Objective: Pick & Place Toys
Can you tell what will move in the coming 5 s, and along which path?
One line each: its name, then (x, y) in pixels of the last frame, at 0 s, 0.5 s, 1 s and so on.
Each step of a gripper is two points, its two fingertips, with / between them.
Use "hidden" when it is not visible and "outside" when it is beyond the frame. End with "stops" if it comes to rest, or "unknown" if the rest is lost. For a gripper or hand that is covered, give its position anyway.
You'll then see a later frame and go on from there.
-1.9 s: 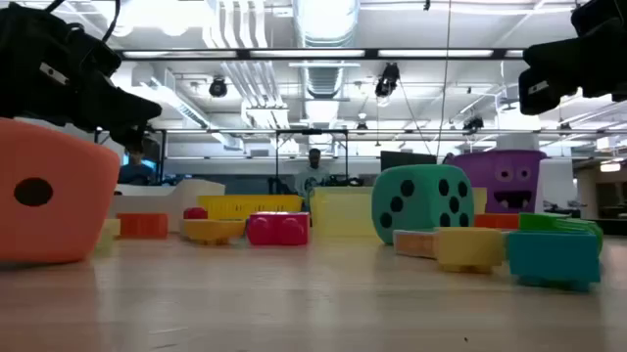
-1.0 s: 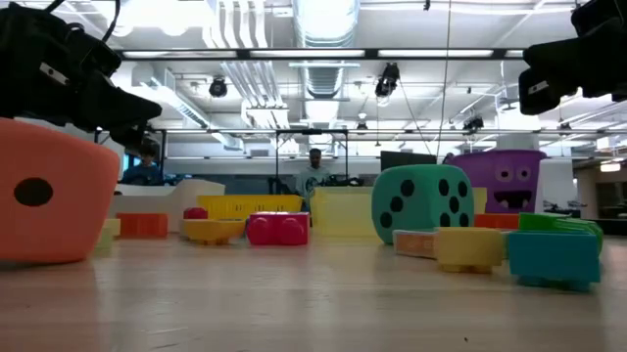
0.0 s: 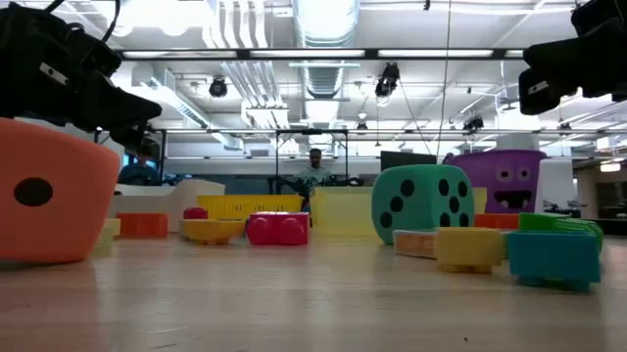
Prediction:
teal foam die: (423, 204) (423, 204) (423, 204) (423, 204) (423, 204) (423, 204) (423, 204) (423, 204) (423, 204) (410, 204) (393, 204)
robot's left gripper: (159, 112)/(158, 111) (161, 108)/(159, 107) (172, 80)/(171, 77) (177, 58)/(176, 56) (194, 88)/(194, 87) stops
robot's right gripper: (529, 54)/(526, 56) (528, 43)/(526, 44) outside/(528, 2) (518, 15)/(516, 18) (506, 29)/(486, 54) (491, 96)/(490, 119) (517, 138)/(528, 152) (519, 188)/(534, 193) (503, 205)/(521, 205) (505, 221)/(522, 218) (508, 224)/(517, 221)

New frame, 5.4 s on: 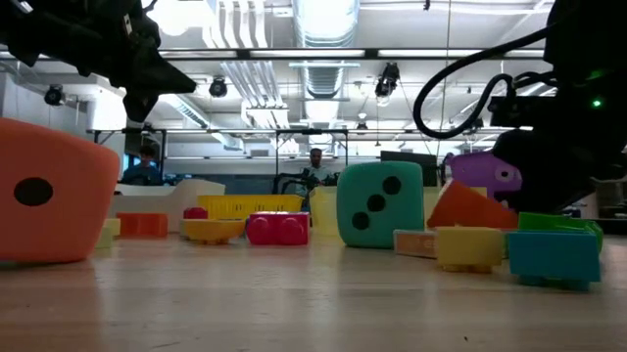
orange toy block: (472, 210) (472, 212) (471, 192) (445, 148) (412, 140) hidden (353, 172) (354, 183) (353, 199) (352, 210) (351, 213)
robot's right gripper: (516, 228)/(520, 227) (519, 229)/(519, 229) (510, 201)/(510, 201) (474, 147)/(474, 147) (439, 141)/(439, 141) (401, 176)/(401, 176) (381, 166)/(381, 166) (383, 175)/(383, 175) (379, 185)/(379, 185) (379, 201)/(379, 201) (378, 201)/(378, 201)

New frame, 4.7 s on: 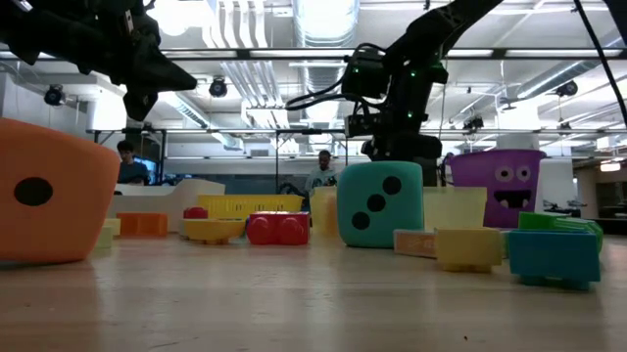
robot's right gripper: (378, 201)/(378, 201) (378, 201)/(378, 201) (379, 201)/(376, 200) (370, 192)/(366, 190) (375, 159)/(376, 161) (385, 118)/(382, 121) (397, 94)/(397, 97) (496, 80)/(475, 92) (576, 168)/(531, 170) (581, 197)/(529, 192) (587, 223)/(532, 214)

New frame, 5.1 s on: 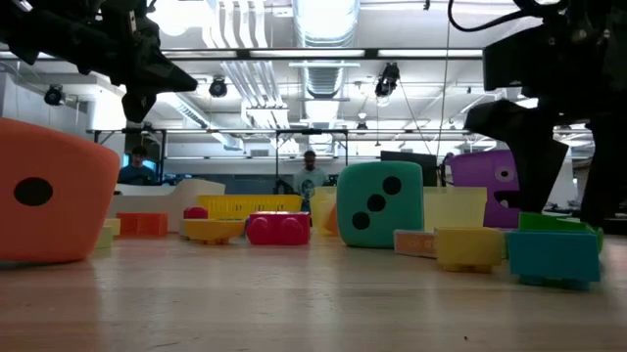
green toy block: (559, 233) (558, 233) (555, 232) (555, 229) (551, 223) (534, 195) (517, 168) (447, 125) (391, 110) hidden hidden
robot's right gripper: (590, 228)/(535, 218) (588, 235)/(534, 224) (578, 235)/(541, 227) (565, 233)/(550, 230) (566, 234)/(544, 229) (559, 230)/(541, 226) (546, 180)/(531, 180) (434, 108)/(431, 107) (378, 123)/(378, 122) (374, 187)/(375, 185) (360, 203)/(361, 201)

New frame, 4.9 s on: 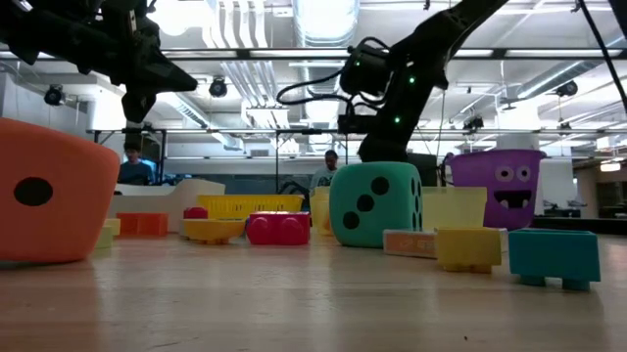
flat clear box with orange label: (445, 243) (445, 243) (445, 243) (445, 243) (445, 243) (445, 243) (445, 243) (445, 243) (445, 243) (442, 243) (424, 244)
robot's right gripper: (361, 200)/(362, 198) (357, 202)/(358, 201) (376, 215)/(376, 214) (377, 216)/(377, 215) (374, 209)/(376, 207) (389, 155)/(385, 158) (453, 127)/(427, 136) (494, 170)/(450, 176) (506, 203)/(452, 198) (491, 232)/(434, 219) (459, 213)/(408, 203)

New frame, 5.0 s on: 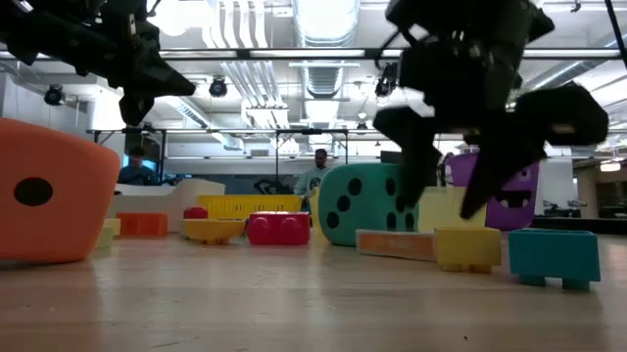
teal foam die: (368, 204) (367, 204) (366, 204) (365, 204) (364, 204) (363, 203) (363, 203) (366, 198) (358, 202) (354, 204) (354, 204)
flat clear box with orange label: (424, 244) (424, 244) (424, 244) (424, 244) (425, 244) (427, 244) (430, 244) (430, 243) (449, 212) (429, 168) (365, 81)
yellow toy block: (468, 249) (468, 249) (468, 249) (468, 249) (468, 249) (468, 249) (468, 249) (468, 249) (480, 251) (486, 251) (486, 251)
robot's left gripper: (194, 93)/(194, 91) (194, 93)/(194, 91) (194, 93)/(194, 91) (194, 93)/(194, 91) (194, 93)/(194, 91) (194, 93)/(194, 91) (194, 93)/(194, 91) (194, 93)/(194, 91) (195, 91)/(195, 89) (201, 70)/(201, 67) (200, 72)/(201, 69)
robot's right gripper: (459, 213)/(408, 203) (429, 177)/(388, 176) (437, 175)/(393, 178) (454, 181)/(391, 184) (469, 215)/(393, 204) (479, 255)/(398, 234) (497, 275)/(415, 255) (488, 267)/(428, 254) (506, 212)/(443, 210) (477, 182)/(421, 172) (382, 90)/(366, 73)

